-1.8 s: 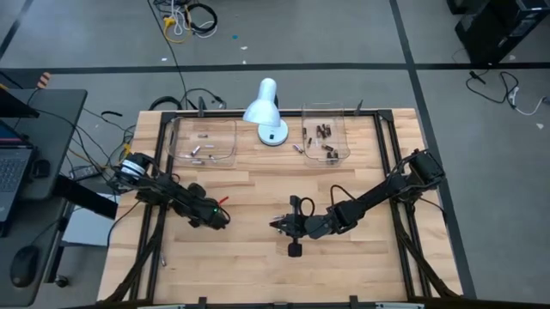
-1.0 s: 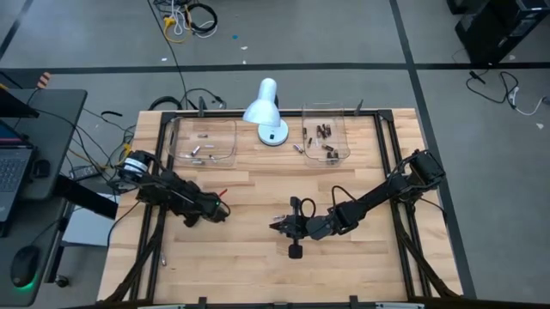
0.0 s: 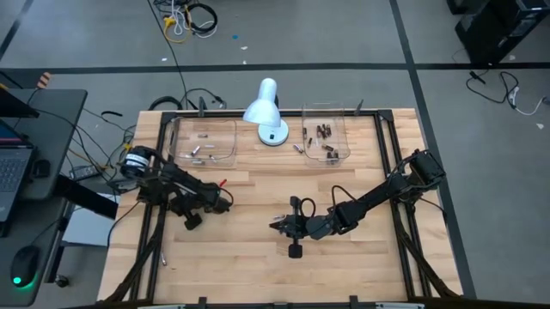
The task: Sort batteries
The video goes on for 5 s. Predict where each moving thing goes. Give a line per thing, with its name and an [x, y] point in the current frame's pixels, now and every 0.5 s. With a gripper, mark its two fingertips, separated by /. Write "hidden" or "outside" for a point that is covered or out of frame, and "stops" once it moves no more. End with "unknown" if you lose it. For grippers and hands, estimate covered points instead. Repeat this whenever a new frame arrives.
robot's left gripper: [171, 210]/[171, 210] [170, 206]/[170, 206] [170, 205]/[170, 205] [173, 196]/[173, 196] [174, 202]/[174, 202] [184, 202]/[184, 202] [173, 193]/[174, 193] [190, 192]/[190, 192] [189, 195]/[190, 195] [193, 199]/[194, 199] [202, 202]/[209, 204]

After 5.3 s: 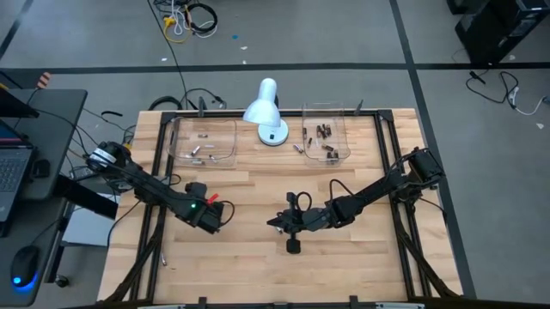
dark battery: hidden hidden hidden [231, 209] [257, 222] [267, 226] [270, 225] [270, 224] [270, 224] hidden hidden
robot's left gripper: [197, 202]/[205, 204] [203, 202]/[207, 203] [206, 201]/[207, 201] [232, 206]/[233, 206] [258, 227]/[258, 228] [268, 222]/[268, 223] [272, 223]/[272, 224] [273, 221]/[273, 222] [273, 221]/[273, 222] [273, 211]/[273, 218] [264, 209]/[266, 216]
robot's right gripper: [268, 224]/[268, 224] [268, 224]/[268, 224] [268, 227]/[268, 227] [270, 229]/[270, 229] [269, 227]/[269, 227] [272, 235]/[272, 229] [270, 229]/[270, 222] [270, 228]/[270, 222] [270, 227]/[270, 223] [270, 222]/[270, 221] [302, 167]/[302, 166]

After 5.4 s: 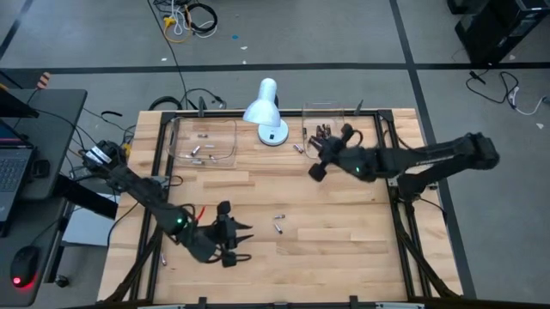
robot's left gripper: [252, 227]/[253, 233] [242, 237]/[242, 244] [240, 239]/[240, 246] [241, 238]/[242, 245] [241, 238]/[241, 245] [198, 264]/[199, 271] [184, 252]/[190, 255] [165, 257]/[171, 258] [161, 257]/[167, 258] stops
robot's right gripper: [309, 142]/[309, 141] [318, 142]/[318, 141] [318, 146]/[319, 144] [318, 146]/[319, 144] [317, 146]/[319, 144] [317, 148]/[318, 146] [315, 152]/[317, 150] stops

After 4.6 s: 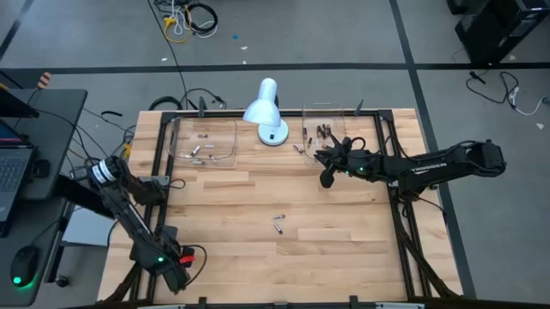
robot's left gripper: [159, 256]/[165, 257] [165, 254]/[171, 255] [223, 290]/[226, 295] [190, 278]/[196, 280] [170, 265]/[176, 267] [157, 269]/[157, 269] [160, 261]/[160, 261] [173, 253]/[173, 253] [186, 235]/[186, 236] [204, 227]/[205, 228] [196, 227]/[196, 227]

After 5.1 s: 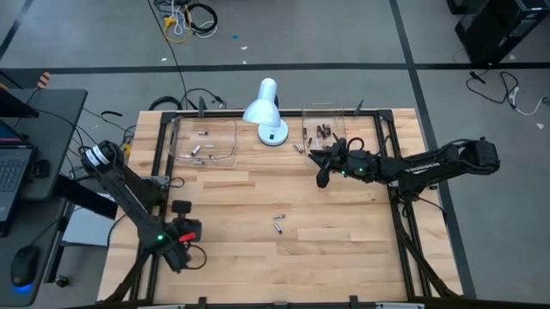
silver battery: hidden hidden hidden hidden hidden hidden [213, 227] [237, 202] [256, 191] [270, 188] [273, 189]
robot's left gripper: [191, 225]/[191, 225] [172, 239]/[172, 239] [176, 234]/[175, 236] [181, 235]/[179, 243] [182, 237]/[181, 242] [185, 240]/[185, 240] [210, 230]/[211, 230] [233, 196]/[233, 197] [265, 190]/[265, 191] [272, 187]/[272, 187] [273, 188]/[273, 188]
robot's right gripper: [308, 155]/[310, 152] [308, 155]/[310, 153] [308, 156]/[309, 154] [308, 156]/[309, 154] [308, 156]/[309, 154] [306, 141]/[307, 138] [300, 163]/[300, 160] [300, 177]/[300, 174] [289, 157]/[290, 154] [287, 197]/[287, 194] [273, 197]/[275, 189]

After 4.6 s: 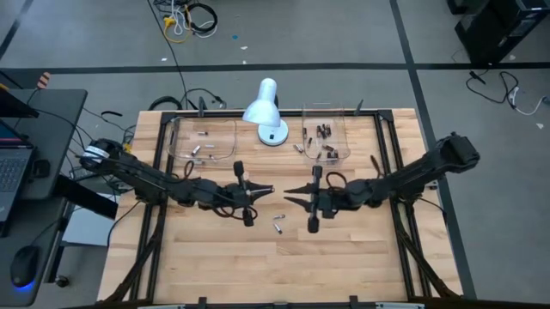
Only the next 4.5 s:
robot's left gripper: [272, 187]/[272, 187] [273, 188]/[273, 188] [274, 185]/[274, 185] [274, 184]/[274, 184] [272, 177]/[274, 183] [271, 172]/[273, 178] [273, 177]/[275, 183] [274, 176]/[275, 181] [260, 158]/[260, 158] [230, 141]/[230, 142]
robot's right gripper: [285, 197]/[285, 193] [273, 197]/[275, 188] [272, 191]/[273, 184] [271, 186]/[272, 183] [272, 183]/[272, 182] [272, 183]/[273, 182] [272, 180]/[272, 179] [271, 180]/[271, 179] [277, 172]/[280, 166] [290, 167]/[293, 161]

